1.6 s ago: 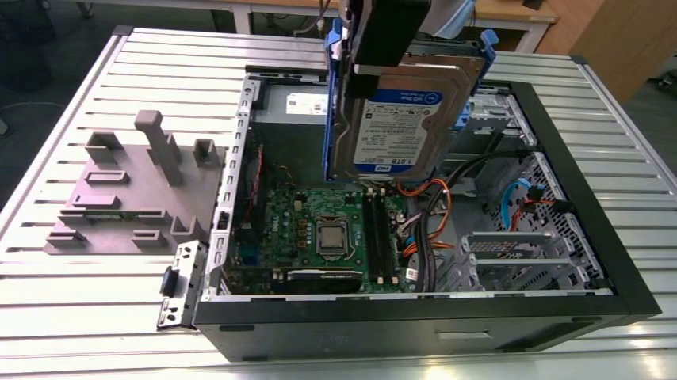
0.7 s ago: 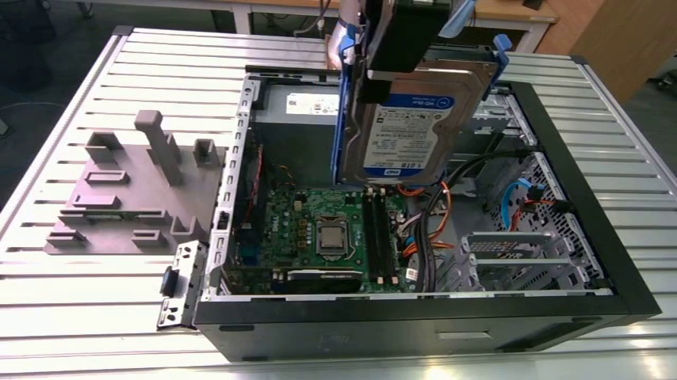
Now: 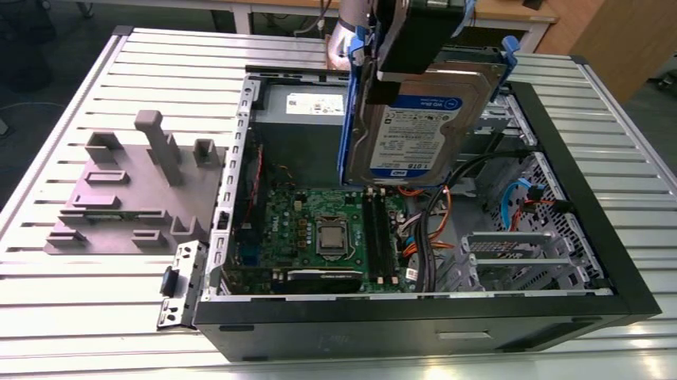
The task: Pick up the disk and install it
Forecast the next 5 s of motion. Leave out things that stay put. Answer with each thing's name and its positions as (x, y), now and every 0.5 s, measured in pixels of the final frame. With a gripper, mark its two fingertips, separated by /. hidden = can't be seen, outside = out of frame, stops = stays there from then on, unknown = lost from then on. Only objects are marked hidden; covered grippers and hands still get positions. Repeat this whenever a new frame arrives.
hard disk in blue caddy: (418, 116) (421, 121) (426, 126) (433, 129) (440, 132) (447, 135) (456, 137) (467, 138) (477, 139) (485, 141) (490, 145)
gripper: (374, 77)/(377, 99) (376, 80)/(380, 103) (377, 88)/(381, 112) (378, 93)/(382, 117) (381, 96)/(384, 121) (396, 98)/(400, 122) (413, 99)/(419, 124) (429, 101)/(435, 125) (439, 102)/(447, 126) (444, 104)/(452, 128) (448, 109)/(456, 133)

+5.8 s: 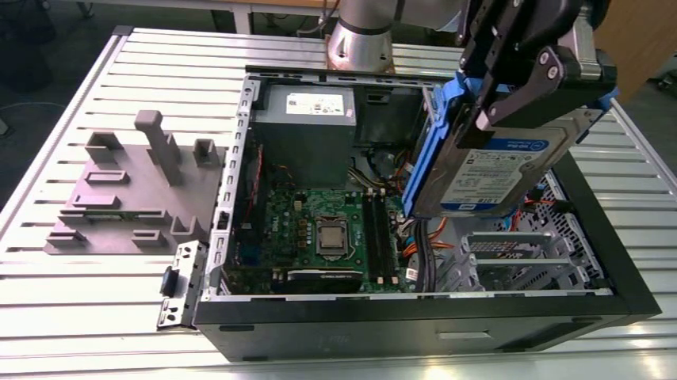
hard disk in blue caddy: (498, 152) (509, 154) (520, 157) (527, 160) (533, 163) (539, 167) (545, 171) (550, 176) (553, 181) (556, 185) (557, 187)
gripper: (458, 115)/(466, 141) (474, 117)/(484, 142) (487, 120)/(497, 145) (493, 126)/(504, 152) (499, 130)/(510, 156) (509, 132)/(520, 158) (515, 137)/(527, 163) (524, 143)/(536, 169) (527, 147)/(540, 174) (532, 152)/(545, 178) (532, 156)/(545, 182)

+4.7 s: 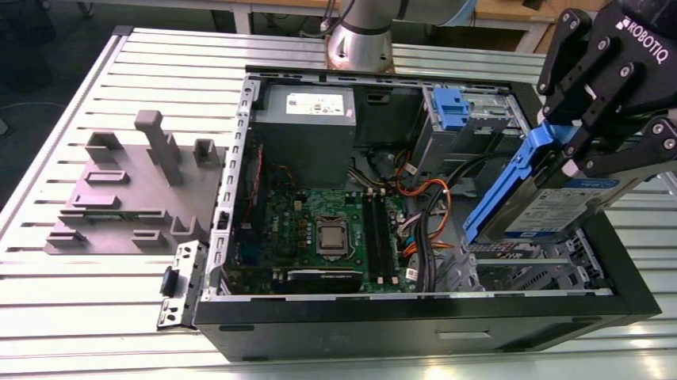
hard disk in blue caddy: (557, 187) (557, 188) (560, 189) (562, 191) (564, 194) (562, 198) (560, 201) (558, 204) (556, 206) stops
gripper: (533, 154)/(545, 180) (532, 156)/(545, 183) (534, 157)/(547, 183) (539, 159)/(552, 185) (540, 163)/(553, 189) (539, 168)/(551, 194) (536, 172)/(548, 198) (534, 175)/(545, 201) (531, 179)/(543, 205) (528, 183)/(539, 209) (525, 187)/(536, 213)

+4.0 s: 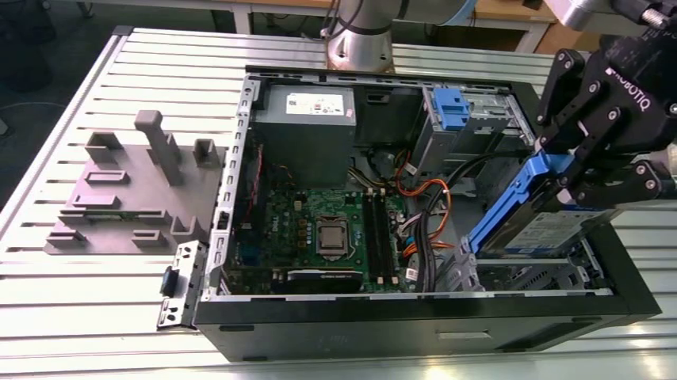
hard disk in blue caddy: (556, 206) (555, 207) (553, 209) (551, 210) (545, 216) (534, 228) (522, 240) (510, 252) (498, 264) stops
gripper: (531, 179)/(543, 205) (528, 183)/(539, 209) (525, 187)/(536, 213) (525, 188)/(536, 213) (525, 188)/(536, 214) (520, 189)/(533, 221) (516, 200)/(525, 222) (515, 213)/(517, 219) (514, 221)/(514, 221) (515, 225)/(515, 226) (511, 229)/(511, 230)

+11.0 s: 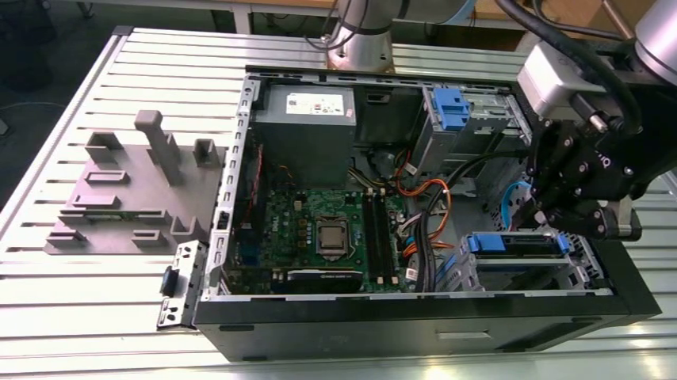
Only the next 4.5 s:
gripper: (525, 222)/(525, 223) (528, 218)/(528, 219) (540, 216)/(540, 216) (553, 214)/(553, 215) (562, 213)/(562, 214) (564, 209)/(565, 209) (565, 205)/(565, 205) (566, 204)/(566, 205) (564, 202)/(564, 203) (560, 201)/(561, 201)

